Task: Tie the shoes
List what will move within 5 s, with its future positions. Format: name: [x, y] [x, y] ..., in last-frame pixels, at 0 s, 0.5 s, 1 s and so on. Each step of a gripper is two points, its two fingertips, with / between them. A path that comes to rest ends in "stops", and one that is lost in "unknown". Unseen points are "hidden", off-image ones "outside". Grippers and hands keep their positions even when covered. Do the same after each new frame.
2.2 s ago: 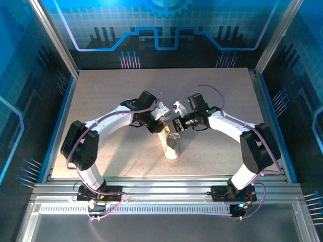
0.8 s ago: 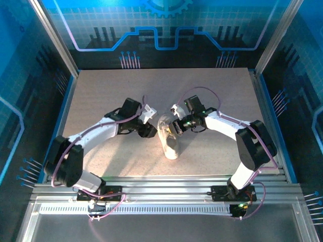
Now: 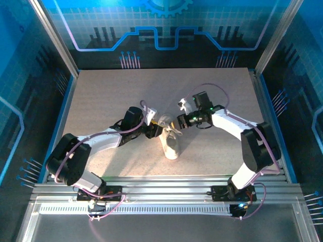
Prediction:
light grey sneaker: [169, 137] [169, 137] [169, 137] [167, 138] [165, 139] stops
white shoelace: [170, 130] [170, 129] [170, 129] [168, 130] [165, 131] stops
robot's left gripper: [157, 124]/[163, 128] [159, 125]/[161, 127] [160, 129]/[160, 129] [162, 127]/[162, 128] [162, 127]/[162, 127] [157, 128]/[157, 128] [158, 130]/[158, 130] [159, 130]/[159, 130] [160, 131]/[160, 131] [160, 132]/[160, 132] [160, 134]/[160, 134]
robot's right gripper: [172, 125]/[177, 123] [176, 122]/[181, 121] [175, 125]/[178, 125] [175, 120]/[178, 120] [169, 137]/[171, 137] [180, 126]/[183, 126] [175, 124]/[179, 125] [169, 127]/[173, 128] [167, 128]/[170, 129] stops

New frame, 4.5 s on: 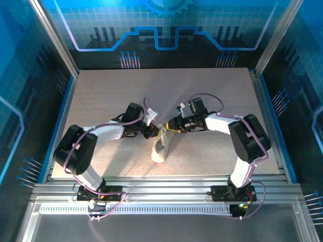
robot's left gripper: [160, 132]/[160, 132] [160, 134]/[160, 134] [160, 134]/[160, 134] [158, 133]/[160, 135] [148, 124]/[152, 126] [154, 124]/[157, 127] [155, 128]/[157, 133] [159, 126]/[160, 131] [158, 133]/[158, 133] [155, 135]/[155, 135] [155, 136]/[155, 136]

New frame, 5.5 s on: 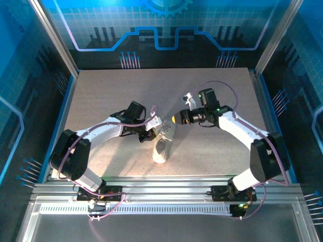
robot's left gripper: [156, 136]/[156, 136] [157, 135]/[157, 135] [157, 135]/[157, 135] [156, 136]/[156, 136] [154, 137]/[154, 137] [153, 139]/[153, 139] [152, 140]/[152, 140] [150, 139]/[152, 142] [149, 132]/[152, 137] [161, 129]/[163, 132] [162, 132]/[163, 134]
robot's right gripper: [173, 119]/[178, 119] [166, 137]/[172, 134] [168, 140]/[170, 138] [173, 139]/[173, 139] [176, 139]/[176, 139] [178, 139]/[178, 139] [180, 139]/[180, 139] [179, 136]/[183, 133] [177, 121]/[182, 119] [168, 124]/[172, 124] [163, 124]/[167, 125]

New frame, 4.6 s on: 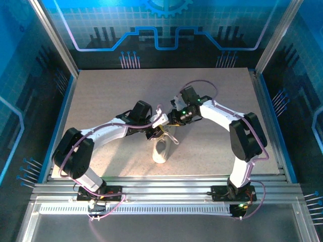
robot's right gripper: [166, 124]/[170, 124] [163, 123]/[167, 124] [162, 122]/[167, 124] [163, 123]/[169, 125] [163, 125]/[167, 127] [164, 126]/[164, 126] [164, 125]/[164, 125] [164, 122]/[164, 122] [165, 121]/[165, 121] [166, 117]/[166, 117] [166, 112]/[172, 114]

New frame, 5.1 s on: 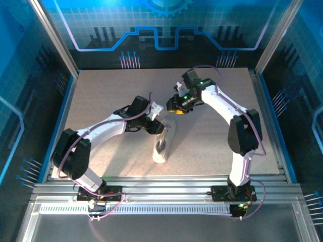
robot's left gripper: [159, 125]/[163, 129] [147, 119]/[151, 122] [145, 121]/[150, 124] [150, 135]/[155, 138] [149, 136]/[154, 139] [149, 124]/[152, 131] [154, 126]/[156, 133] [157, 126]/[158, 134] [158, 130]/[159, 137] [156, 135]/[156, 135] [153, 138]/[153, 138]
robot's right gripper: [167, 111]/[174, 113] [158, 137]/[167, 137] [160, 141]/[165, 140] [164, 135]/[164, 135] [169, 136]/[172, 134] [175, 138]/[181, 135] [169, 137]/[175, 133] [166, 141]/[172, 138] [171, 141]/[173, 140] [178, 139]/[178, 139] [181, 143]/[181, 143]

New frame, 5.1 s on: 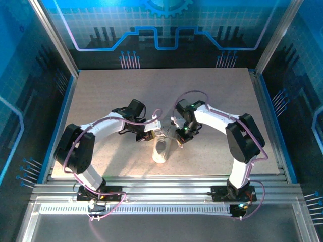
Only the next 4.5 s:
robot's left gripper: [153, 138]/[153, 138] [151, 138]/[151, 138] [150, 139]/[150, 139] [147, 134]/[149, 143] [145, 125]/[147, 136] [153, 118]/[155, 126] [158, 120]/[159, 128] [158, 122]/[159, 130] [158, 125]/[159, 133] [158, 129]/[158, 129]
robot's right gripper: [182, 143]/[182, 143] [182, 143]/[182, 143] [182, 143]/[182, 143] [179, 138]/[186, 134] [169, 133]/[174, 128] [162, 134]/[167, 130] [166, 138]/[170, 135] [168, 139]/[171, 136] [166, 137]/[170, 134] [165, 135]/[169, 132]

